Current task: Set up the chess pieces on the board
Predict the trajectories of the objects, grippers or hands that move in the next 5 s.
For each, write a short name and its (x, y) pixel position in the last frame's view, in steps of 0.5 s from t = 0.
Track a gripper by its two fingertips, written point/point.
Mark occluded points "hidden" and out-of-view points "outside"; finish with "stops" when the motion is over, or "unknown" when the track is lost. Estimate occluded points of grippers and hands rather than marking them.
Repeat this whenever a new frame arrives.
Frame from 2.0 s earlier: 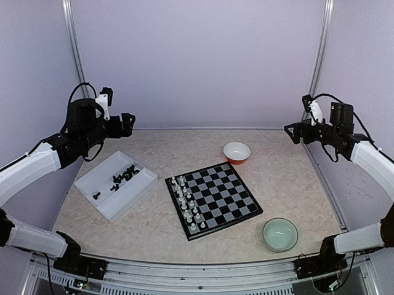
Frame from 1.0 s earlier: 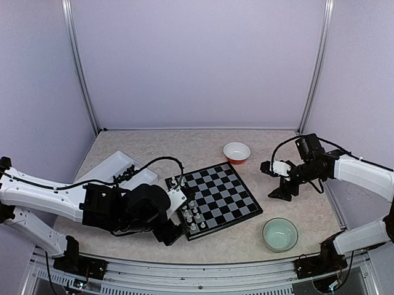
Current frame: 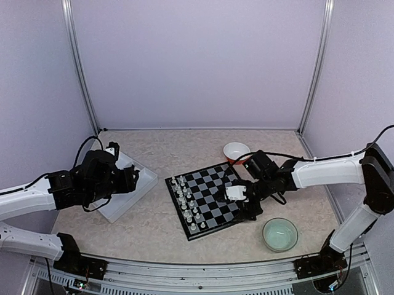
chessboard with white pieces: (213, 199) (213, 199) (214, 199) (216, 200) (223, 199) stops
white compartment tray: (116, 186) (116, 186) (116, 186) (116, 186) (116, 186) (116, 186) (116, 186) (122, 189) (133, 197) (144, 198) (144, 198)
black chess piece: hidden hidden hidden hidden hidden (115, 186) hidden hidden hidden (150, 203) (151, 198)
black chess piece: hidden hidden (97, 196) (97, 196) (97, 196) (97, 196) (97, 196) hidden (122, 214) (144, 214) (144, 203)
robot's left gripper: (124, 176)/(138, 175) (152, 199)/(153, 199) (168, 194)/(168, 194) (174, 193)/(174, 193) (185, 200)/(185, 200) (146, 179)/(155, 178) (122, 200)/(123, 199) (131, 206)/(132, 206) (163, 205)/(164, 205) (170, 197)/(176, 197) (137, 184)/(145, 183)
robot's right gripper: (234, 220)/(231, 195) (262, 184)/(263, 178) (259, 195)/(260, 192) (258, 209)/(258, 205) (270, 208)/(270, 204) (276, 200)/(276, 194) (269, 193)/(271, 187) (268, 190)/(269, 184) (268, 191)/(269, 185) (268, 192)/(269, 186) (263, 184)/(265, 177)

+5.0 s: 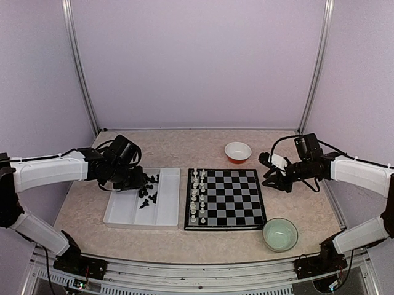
robot's left gripper: (137, 184)/(145, 183) (138, 187)/(146, 187) (139, 187)/(146, 188) (140, 191)/(146, 192) (146, 187)/(148, 188) (187, 164)/(189, 165) (235, 188)/(237, 189) (249, 199)/(250, 200) (250, 203)/(252, 204) (252, 202)/(254, 203) (254, 202)/(256, 203)
robot's right gripper: (263, 184)/(265, 177) (262, 185)/(264, 178) (262, 187)/(263, 180) (262, 188)/(263, 181) (262, 188)/(263, 182) (266, 184)/(268, 178) (277, 178)/(281, 173) (277, 180)/(280, 176) (276, 181)/(280, 177) stops

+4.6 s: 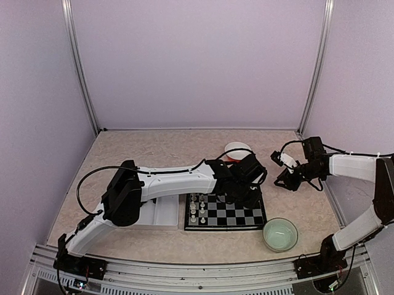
robot's left gripper: (253, 202)/(254, 203) (253, 203)/(257, 205) (250, 203)/(257, 207) (243, 207)/(245, 207) (247, 208)/(247, 208) (251, 208)/(251, 208) (252, 207)/(252, 207) (219, 167)/(225, 169) (146, 174)/(152, 176) (138, 189)/(146, 191) (142, 198)/(147, 200)

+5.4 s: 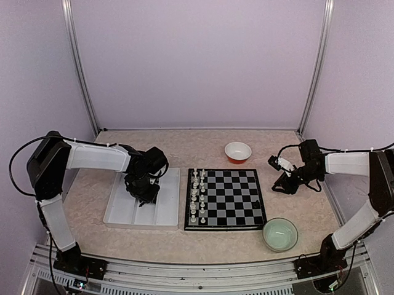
black chess piece: (151, 198) (151, 202) (151, 197) (154, 185) (158, 187) (160, 192) stops
robot's left gripper: (145, 199)/(149, 201) (146, 202)/(150, 204) (148, 194)/(152, 195) (151, 181)/(154, 181) (156, 184)/(160, 183) (159, 193)/(162, 191) stops
robot's right gripper: (273, 189)/(276, 184) (273, 190)/(276, 185) (272, 190)/(275, 186) (226, 172)/(226, 164) (176, 209)/(171, 201) (163, 203)/(158, 197) (158, 203)/(154, 198) (158, 204)/(154, 200) (159, 205)/(155, 201) (156, 201)/(153, 197) (155, 198)/(154, 197)

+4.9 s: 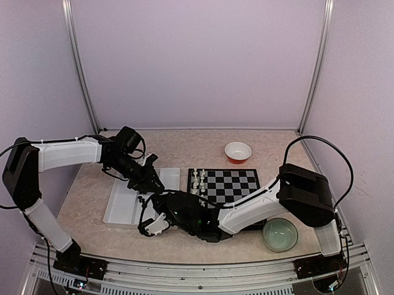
black chess piece: (159, 194) hidden (204, 161) (246, 166) (253, 178) (253, 183) stops
robot's left gripper: (160, 191)/(163, 189) (154, 182)/(163, 177) (148, 161)/(158, 156) (153, 160)/(163, 157) (154, 160)/(165, 157) (153, 158)/(164, 155) (154, 161)/(166, 159) (154, 163)/(166, 161) (154, 166)/(166, 164) (145, 168)/(156, 167) (140, 193)/(151, 193)
robot's right gripper: (155, 198)/(154, 197) (148, 183)/(148, 181) (201, 157)/(202, 156) (248, 161)/(248, 160) (254, 173)/(254, 172) (252, 180)/(252, 179) (252, 179)/(252, 178) (251, 179)/(252, 178) (251, 179)/(253, 175) (262, 165)/(264, 162) (268, 163)/(270, 159)

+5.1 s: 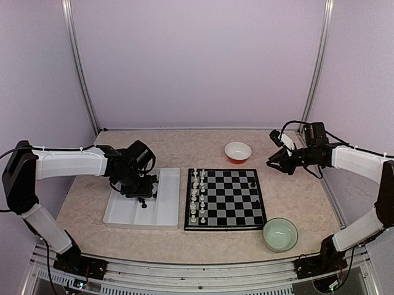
black chess piece: (144, 204) (144, 204) (144, 204) (146, 204) (144, 200) (148, 190) hidden hidden (190, 178) (201, 178) (232, 179)
robot's left gripper: (141, 195)/(151, 195) (142, 208)/(152, 207) (142, 206)/(150, 206) (143, 203)/(150, 203) (145, 206)/(148, 206) (155, 176)/(157, 177) (183, 177)/(185, 179) (191, 178)/(193, 180) (190, 179)/(192, 181) (180, 168)/(199, 182) (160, 141)/(187, 154)
robot's right gripper: (268, 163)/(270, 160) (267, 164)/(269, 160) (266, 165)/(269, 162) (266, 167)/(268, 163) (264, 167)/(266, 164) (234, 153)/(234, 150) (198, 158)/(197, 156) (191, 172)/(190, 170) (190, 176)/(190, 175) (196, 173)/(196, 173) (245, 150)/(245, 149)

